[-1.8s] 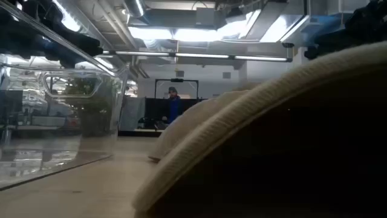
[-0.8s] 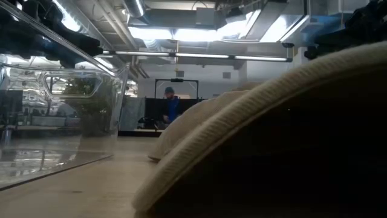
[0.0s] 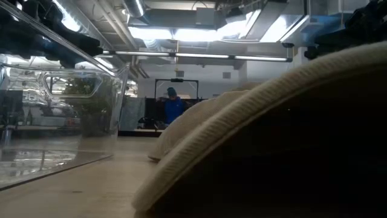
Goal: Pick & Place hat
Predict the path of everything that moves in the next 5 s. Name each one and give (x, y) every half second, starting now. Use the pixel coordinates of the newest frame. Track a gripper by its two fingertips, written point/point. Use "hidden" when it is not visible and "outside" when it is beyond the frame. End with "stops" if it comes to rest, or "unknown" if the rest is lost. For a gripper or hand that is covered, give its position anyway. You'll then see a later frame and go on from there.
tan baseball cap: (260, 113) (260, 113) (260, 113) (260, 113) (260, 113) (260, 113) (260, 113) (258, 101) (256, 88) (250, 63) (253, 62)
left black gripper: (100, 42)/(103, 51) (100, 42)/(103, 51) (100, 42)/(103, 51) (100, 41)/(103, 51) (96, 18)/(101, 31) (96, 12)/(101, 27) (96, 12)/(102, 27) (97, 10)/(91, 36) (98, 8)/(81, 44) (112, 7)/(105, 15) (157, 8)/(128, 21)
right black gripper: (314, 40)/(304, 54) (313, 39)/(304, 54) (310, 37)/(303, 54) (305, 36)/(302, 58) (304, 12)/(298, 39) (279, 38)/(285, 63) (272, 72)/(290, 74) (266, 57)/(283, 59) (261, 42)/(276, 44) (254, 10)/(272, 16) (247, 10)/(273, 19)

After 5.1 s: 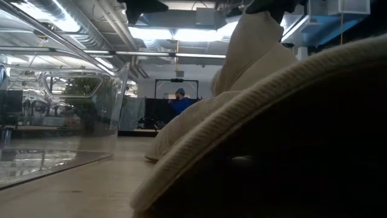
tan baseball cap: (254, 63) (220, 47) (199, 53) (196, 48) (197, 41) (191, 38) (184, 37) (175, 34) (139, 17) (80, 6) (34, 6)
left black gripper: (168, 8)/(132, 24) (172, 9)/(136, 27) (171, 8)/(138, 25) (175, 8)/(142, 25) (176, 11)/(145, 27) (171, 12)/(145, 27) (165, 13)/(144, 25) (152, 9)/(140, 17) outside outside outside
right black gripper: (246, 12)/(273, 21) (230, 0)/(250, 5) (210, 0)/(227, 3) (208, 0)/(223, 1) outside outside outside outside outside outside outside

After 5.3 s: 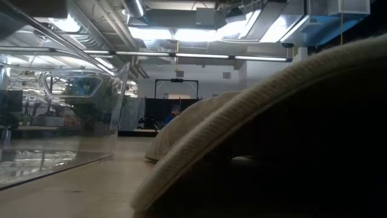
tan baseball cap: (13, 6) (5, 21) (4, 31) (3, 34) stops
left black gripper: outside outside outside outside outside outside (101, 2)/(98, 5) (113, 6)/(108, 11) (120, 8)/(115, 16) (128, 9)/(122, 17) (136, 10)/(125, 17)
right black gripper: outside outside outside outside outside (263, 34)/(271, 42) (301, 52)/(317, 61) (309, 72)/(328, 79) (316, 91)/(336, 96) (320, 93)/(332, 96) (323, 84)/(329, 86)

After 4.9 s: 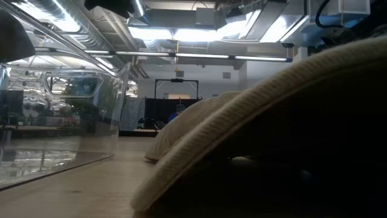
dark green baseball cap: hidden (305, 82) (267, 54) (313, 50) (273, 43) (241, 41) (232, 47) (230, 56) (201, 38) (205, 31) (208, 37)
tan baseball cap: (282, 134) (282, 133) (279, 131) (282, 126) (283, 124) stops
left black gripper: (134, 10)/(128, 18) (144, 9)/(112, 16) (161, 9)/(125, 23) (182, 7)/(179, 19) (190, 8)/(168, 26) (181, 6)/(162, 23) (173, 3)/(172, 14) (169, 4)/(169, 15) (169, 11)/(154, 24) (166, 13)/(136, 23) (161, 16)/(130, 19)
right black gripper: (323, 94)/(330, 96) (320, 43)/(328, 46) (291, 0)/(304, 1) outside outside outside (264, 2)/(273, 7) (252, 12)/(258, 13) outside outside outside

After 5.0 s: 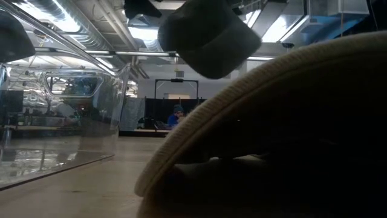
dark green baseball cap: (208, 37) (189, 28) (186, 25) (185, 25) (184, 24) (183, 23) hidden (88, 1) (73, 18) (76, 32) (75, 35)
left black gripper: (161, 16)/(130, 19) (163, 13)/(139, 12) (156, 13)/(144, 17) (152, 12)/(143, 16) (149, 11)/(141, 14) (146, 11)/(140, 13) outside outside outside outside outside

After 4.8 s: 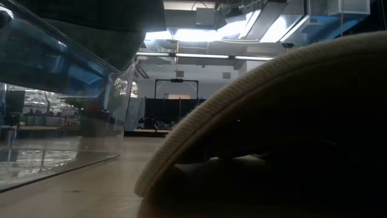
dark green baseball cap: (76, 34) (69, 38) (51, 45) stops
dark green baseball cap: hidden hidden hidden hidden hidden hidden hidden hidden (238, 88) (232, 67) (205, 43)
right black gripper: outside outside outside outside (285, 25)/(296, 36) (272, 60)/(294, 71) (273, 94)/(295, 100) (277, 96)/(288, 99) (267, 71)/(276, 73) (248, 28)/(259, 32) outside

